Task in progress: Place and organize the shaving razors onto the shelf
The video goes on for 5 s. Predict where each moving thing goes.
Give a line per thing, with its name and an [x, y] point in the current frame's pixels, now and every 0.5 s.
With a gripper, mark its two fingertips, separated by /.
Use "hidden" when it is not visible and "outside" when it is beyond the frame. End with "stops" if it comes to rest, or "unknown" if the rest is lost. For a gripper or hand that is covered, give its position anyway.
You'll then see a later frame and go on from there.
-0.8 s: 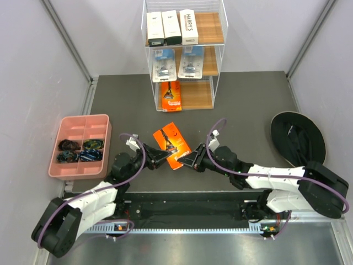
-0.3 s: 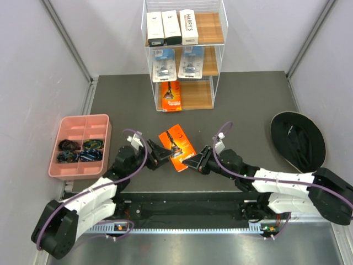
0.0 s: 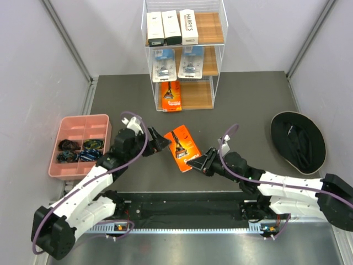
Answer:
orange razor box: [183, 149] [186, 149] [193, 128] [191, 109] [191, 96] [191, 93] stops
robot's left gripper: [158, 146]/[170, 141] [142, 145]/[159, 141] [142, 150]/[159, 146] [142, 153]/[159, 149] [143, 155]/[160, 151] [145, 160]/[161, 155] [146, 160]/[161, 156] [147, 163]/[162, 158] stops
robot's right gripper: [187, 162]/[189, 164] [191, 163]/[192, 165] [196, 141]/[197, 143] [193, 119]/[195, 121] [191, 107]/[193, 109] [192, 105]/[193, 107] [190, 102]/[191, 105] [189, 102]/[192, 109] [189, 103]/[192, 114] [192, 113]/[192, 114] [190, 109]/[190, 110]

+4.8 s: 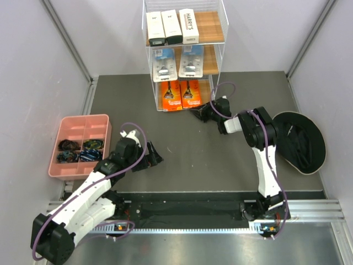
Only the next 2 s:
robot's left gripper: [147, 164]/[162, 159] [147, 164]/[162, 159] [148, 162]/[163, 158] [149, 159]/[165, 156] [149, 154]/[165, 151]
robot's right gripper: [190, 109]/[190, 110] [191, 113]/[192, 114] [195, 111]/[197, 113] [213, 118]/[224, 124] [230, 133]/[247, 140]

